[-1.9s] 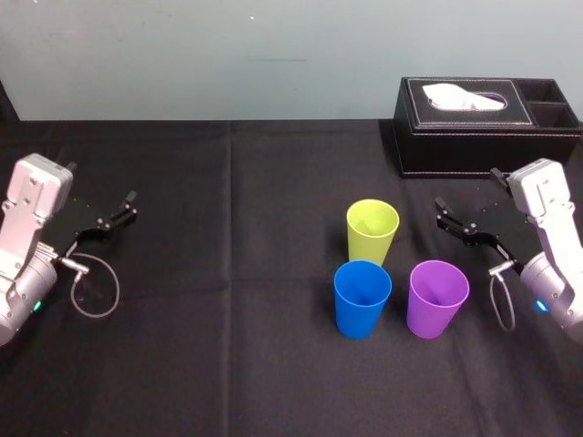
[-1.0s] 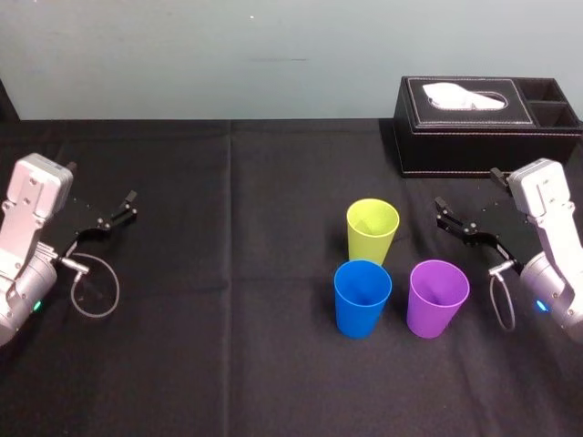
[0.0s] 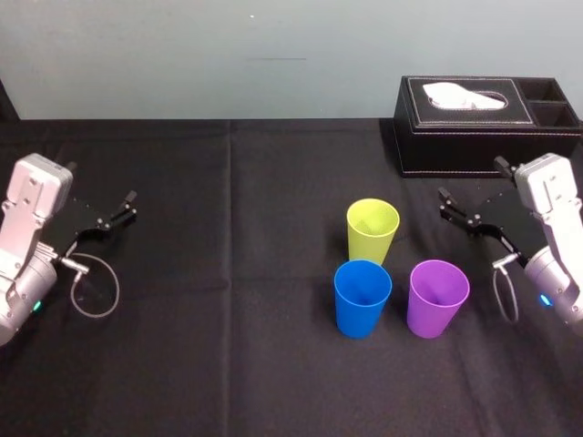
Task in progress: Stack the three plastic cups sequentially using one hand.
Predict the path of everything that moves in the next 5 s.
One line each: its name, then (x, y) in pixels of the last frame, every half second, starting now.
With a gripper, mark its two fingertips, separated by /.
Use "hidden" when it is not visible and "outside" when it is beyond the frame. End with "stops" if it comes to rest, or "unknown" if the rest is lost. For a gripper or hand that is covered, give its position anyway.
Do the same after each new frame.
purple plastic cup: (436, 298) (436, 298) (436, 298) (436, 298) (436, 298) (436, 298) (436, 298) (433, 297) (433, 297) (432, 297) (435, 281)
robot's right gripper: (442, 188)/(494, 162) (463, 209)/(517, 184) (501, 281)/(555, 254) (488, 334)/(537, 301) (447, 348)/(493, 312) (427, 328)/(475, 296) (411, 312)/(460, 283) (409, 302)/(459, 275) (398, 295)/(448, 267) (398, 293)/(444, 267) (406, 273)/(444, 252)

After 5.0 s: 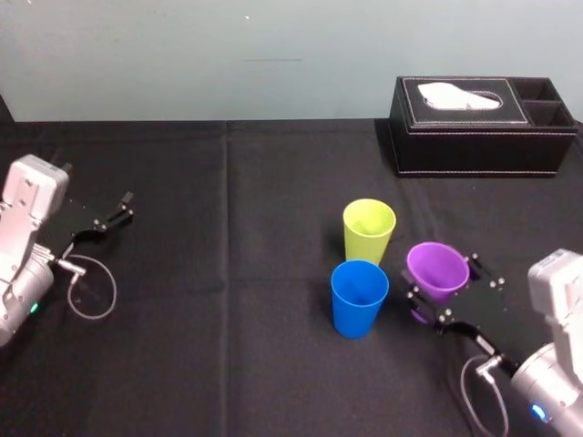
purple plastic cup: (435, 281) (431, 218) (398, 186) (382, 177) (378, 184) (375, 194) (375, 203) (373, 217) (373, 228) stops
robot's right gripper: (406, 273)/(444, 252) (396, 204)/(435, 184) (360, 163)/(396, 146) (349, 167)/(384, 149) (347, 173)/(381, 154) (346, 185)/(380, 167) (345, 195)/(379, 176) (344, 196)/(381, 175) (343, 192)/(388, 166) (381, 203)/(428, 173) (430, 278)/(476, 245)

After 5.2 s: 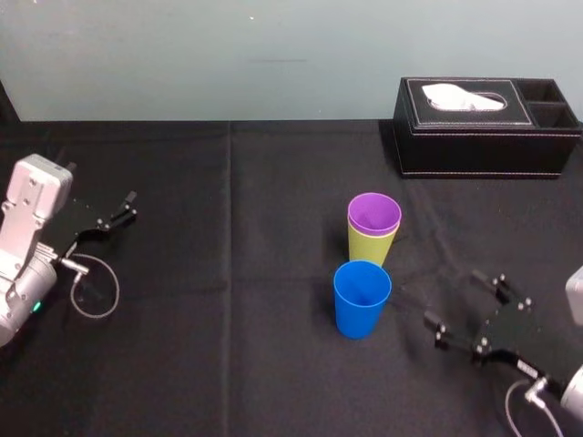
blue plastic cup: (362, 298) (362, 298) (362, 298) (360, 297) (359, 296) (358, 295) (357, 294) (357, 294) (358, 290) (367, 263) (381, 223)
robot's right gripper: (424, 315)/(467, 279) (389, 361)/(425, 316) (361, 340)/(398, 298) (345, 314)/(383, 276) (328, 300)/(366, 263) (324, 296)/(363, 260) (325, 296)/(364, 260) (329, 291)/(358, 263) (330, 290)/(358, 263) (335, 266)/(365, 238) (354, 214)/(386, 189)

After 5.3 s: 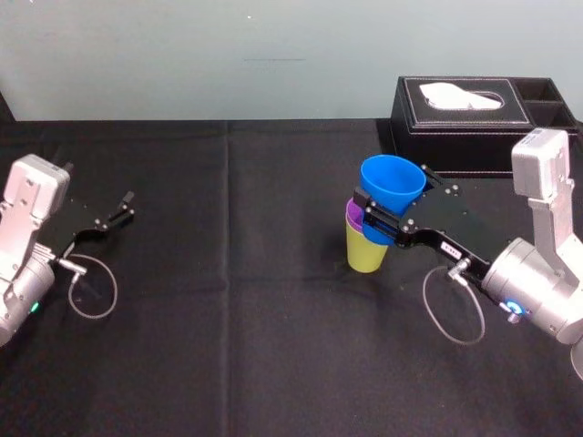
blue plastic cup: (390, 198) (387, 192) (385, 185) (383, 189) (381, 195) (378, 202) (376, 212) (374, 222) stops
robot's right gripper: (358, 189)/(391, 166) (357, 172)/(390, 150) (352, 177)/(385, 155) (350, 184)/(382, 162) (347, 196)/(379, 173) (348, 197)/(380, 175) (344, 202)/(386, 172) (344, 201)/(386, 171) (375, 190)/(421, 164) (445, 212)/(502, 199) (446, 222)/(504, 208)

